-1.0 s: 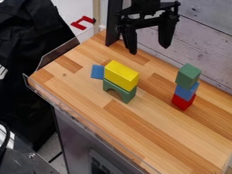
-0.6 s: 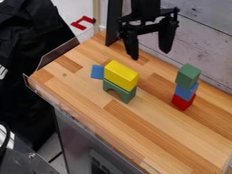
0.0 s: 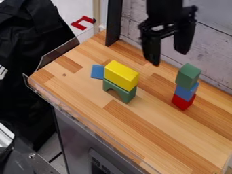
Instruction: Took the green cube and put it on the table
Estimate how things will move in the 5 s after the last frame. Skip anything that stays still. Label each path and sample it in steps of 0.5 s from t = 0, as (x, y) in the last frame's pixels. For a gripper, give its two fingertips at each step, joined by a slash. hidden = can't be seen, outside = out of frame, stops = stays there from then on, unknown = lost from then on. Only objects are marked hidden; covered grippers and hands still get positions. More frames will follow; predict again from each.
green cube: (188, 76) (188, 76) (188, 76) (188, 76) (189, 76) (187, 73) (184, 69) (160, 90) (157, 108) (165, 126) (165, 129)
black robot gripper: (156, 65)/(183, 54) (173, 70)/(197, 58) (177, 74)/(198, 60) (181, 77)/(200, 62) (185, 83)/(200, 72) (184, 83)/(198, 75) (176, 75)/(196, 73) (148, 93)/(171, 99) (144, 109)/(166, 119) (152, 129)/(174, 139) (151, 133)/(173, 142)

